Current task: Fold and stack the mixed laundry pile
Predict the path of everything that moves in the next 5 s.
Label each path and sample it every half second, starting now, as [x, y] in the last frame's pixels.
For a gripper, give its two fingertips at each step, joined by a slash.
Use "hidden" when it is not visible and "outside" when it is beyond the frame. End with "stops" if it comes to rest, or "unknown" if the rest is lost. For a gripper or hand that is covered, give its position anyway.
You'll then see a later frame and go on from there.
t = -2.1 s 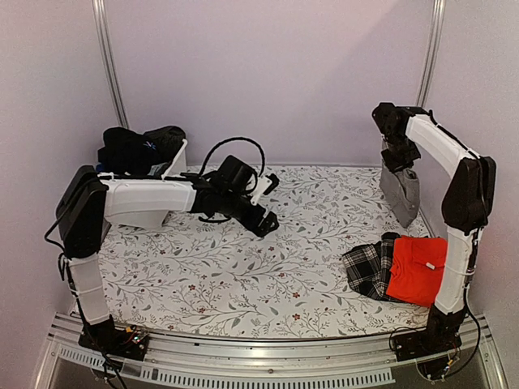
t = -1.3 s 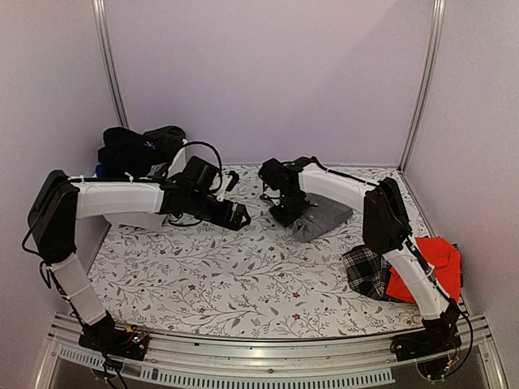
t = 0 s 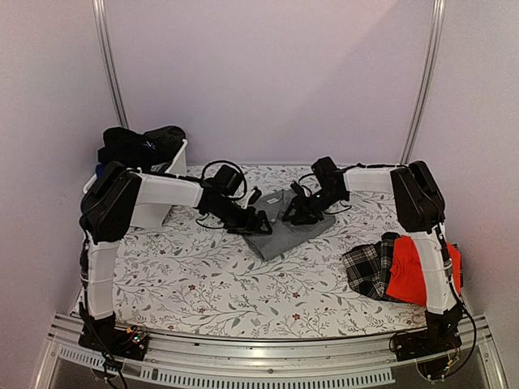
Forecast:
grey collared shirt: [285, 221] [287, 262] [287, 265] [286, 267] [282, 267] [282, 267] [282, 267] [277, 265] [275, 265] [272, 263] [269, 262]
robot's left gripper: [249, 232]/[270, 232] [223, 236]/[243, 236] [252, 217]/[272, 222] [238, 254]/[242, 255] [234, 229]/[249, 230] [246, 228]/[256, 229] [250, 229]/[251, 229] [241, 227]/[241, 227] [238, 223]/[238, 223] [221, 228]/[235, 226] [222, 242]/[237, 240]
robot's right gripper: [283, 223]/[291, 226] [294, 226]/[305, 231] [319, 234]/[330, 238] [298, 237]/[307, 239] [314, 229]/[323, 231] [316, 242]/[324, 243] [316, 243]/[323, 244] [316, 244]/[322, 244] [317, 243]/[322, 243] [314, 225]/[328, 225] [310, 262]/[323, 265]

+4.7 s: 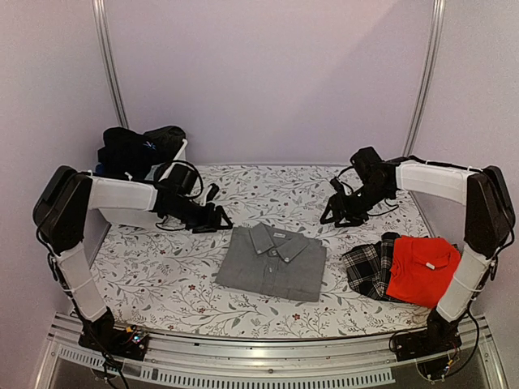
grey collared shirt: [272, 263] [268, 261] [267, 261] [264, 260] [276, 256] [334, 235] [391, 231] [411, 245] [413, 259] stops
robot's left gripper: [217, 229]/[231, 227] [226, 252]/[239, 251] [227, 257]/[241, 255] [225, 258]/[237, 257] [243, 262]/[243, 262] [314, 216]/[315, 216] [381, 232]/[382, 232] [388, 249]/[388, 249] [374, 263]/[387, 257] [324, 226]/[340, 217] [286, 210]/[305, 204]
robot's right gripper: [320, 223]/[333, 227] [307, 272]/[320, 276] [296, 268]/[315, 273] [291, 266]/[305, 270] [301, 266]/[303, 266] [356, 228]/[358, 228] [426, 237]/[428, 238] [435, 249]/[437, 250] [441, 253]/[443, 253] [436, 232]/[462, 245] [408, 233]/[435, 256]

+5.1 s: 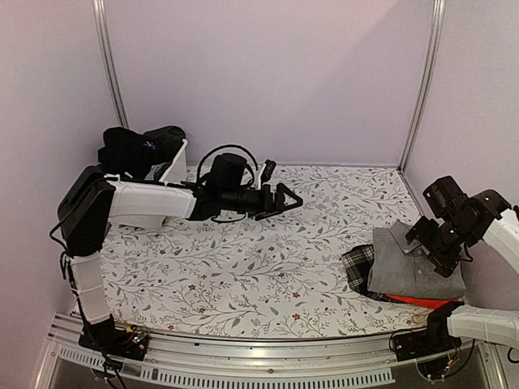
grey collared shirt: [416, 262] [412, 257] [409, 253] [407, 243] stops
black T-shirt with blue star print: [129, 158] [129, 158] [129, 158] [129, 158] [129, 158] [128, 159] [130, 139] [194, 84] [268, 170] [264, 225] [263, 224]
red folded shirt: [424, 271] [422, 267] [420, 263] [417, 255] stops
black and white plaid garment: [389, 268] [388, 265] [386, 263] [384, 255] stops
light blue denim garment: [141, 178] [141, 178] [141, 178] [141, 178] [141, 178] [141, 178] [141, 173] [136, 166] stops
robot's left gripper: [283, 210]/[302, 203] [266, 204]/[284, 194] [251, 192]/[268, 180] [229, 170]/[248, 162] [125, 125]/[147, 110] [123, 155]/[142, 140] [131, 113]/[132, 112] [177, 15]/[177, 15] [192, 128]/[205, 117] [219, 192]/[239, 194] [220, 229]/[229, 230]
robot's right gripper: [409, 243]/[434, 268] [396, 267]/[420, 289] [390, 261]/[419, 273] [394, 189]/[421, 207] [372, 135]/[397, 151] [326, 150]/[349, 157] [307, 161]/[329, 168] [306, 157]/[328, 165] [318, 161]/[339, 170] [301, 193]/[321, 197] [280, 232]/[291, 232]

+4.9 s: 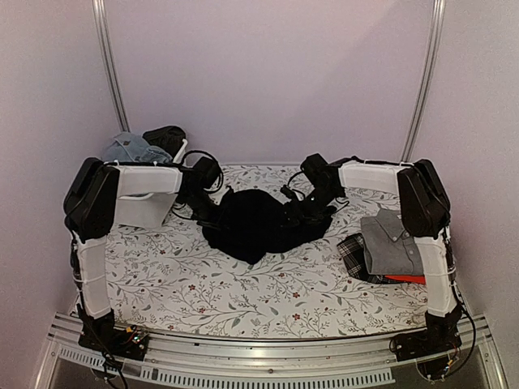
black T-shirt with blue star print: [264, 225] [260, 217] [265, 195] [272, 181] [272, 176] [260, 160] [262, 175] [277, 205] [281, 209] [284, 211] [285, 211]
robot's left gripper: [219, 228]/[231, 231] [216, 211]/[216, 211] [202, 168]/[205, 169] [222, 201]/[244, 207] [243, 185]/[245, 185] [234, 120]/[234, 120] [215, 119]/[231, 115] [213, 190]/[232, 198] [207, 237]/[221, 237] [210, 243]/[219, 238] [216, 241]/[223, 237]
robot's right gripper: [280, 229]/[294, 229] [285, 171]/[286, 171] [289, 98]/[289, 99] [293, 70]/[294, 70] [302, 74]/[302, 74] [342, 34]/[343, 34] [334, 35]/[334, 36] [320, 89]/[320, 89] [338, 106]/[338, 106] [344, 113]/[344, 113] [343, 112]/[344, 113]

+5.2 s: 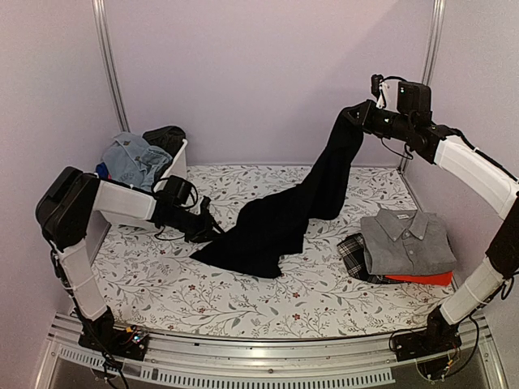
black T-shirt with blue star print: [285, 211] [285, 211] [280, 193] [256, 149] [252, 142] [263, 182] [286, 233] [294, 255] [296, 259] [293, 258] [285, 256]
robot's left gripper: [220, 237]/[224, 234] [219, 240]/[223, 237] [216, 158]/[216, 158] [171, 44]/[171, 44] outside [115, 18]/[115, 18] [193, 107]/[202, 106] [191, 131]/[212, 131] [229, 190]/[244, 191] [212, 195]/[222, 196] [195, 196]/[204, 197]
robot's right gripper: [344, 112]/[344, 113] [344, 112]/[344, 113] [354, 99]/[354, 99] [357, 40]/[357, 40] outside outside [346, 83]/[358, 88] [337, 135]/[357, 145] [339, 144]/[359, 155] [328, 170]/[349, 180] [321, 187]/[338, 194]

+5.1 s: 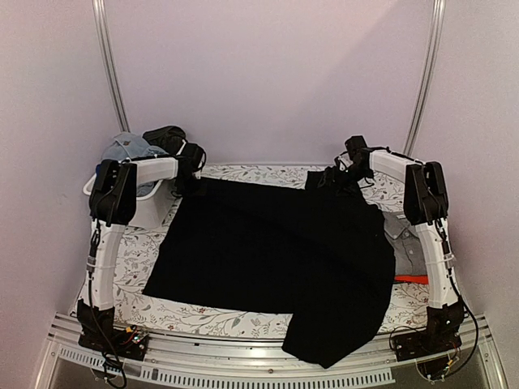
grey collared shirt: [407, 242] [407, 242] [407, 242] [407, 242] [408, 242] [417, 242] stops
red folded shirt: [417, 254] [417, 254] [417, 254] [417, 254] [417, 254] [426, 253] [430, 252] stops
black and white plaid garment: [384, 254] [384, 254] [384, 254] [384, 254] [384, 254] [392, 254] [395, 254] stops
robot's left gripper: [192, 196]/[201, 197] [184, 197]/[193, 198] [182, 189]/[201, 190] [199, 201]/[218, 204] [202, 199]/[221, 202] [200, 205]/[220, 208] [184, 210]/[206, 213] [158, 248]/[176, 244] [137, 270]/[153, 259] [141, 290]/[153, 277] [140, 300]/[151, 289]
robot's right gripper: [319, 186]/[336, 194] [310, 175]/[326, 185] [330, 146]/[349, 159] [362, 197]/[386, 216] [376, 231]/[396, 255] [399, 230]/[417, 254] [396, 198]/[418, 218] [320, 231]/[346, 238] [321, 315]/[342, 309] [351, 327]/[372, 324] [348, 334]/[369, 327]

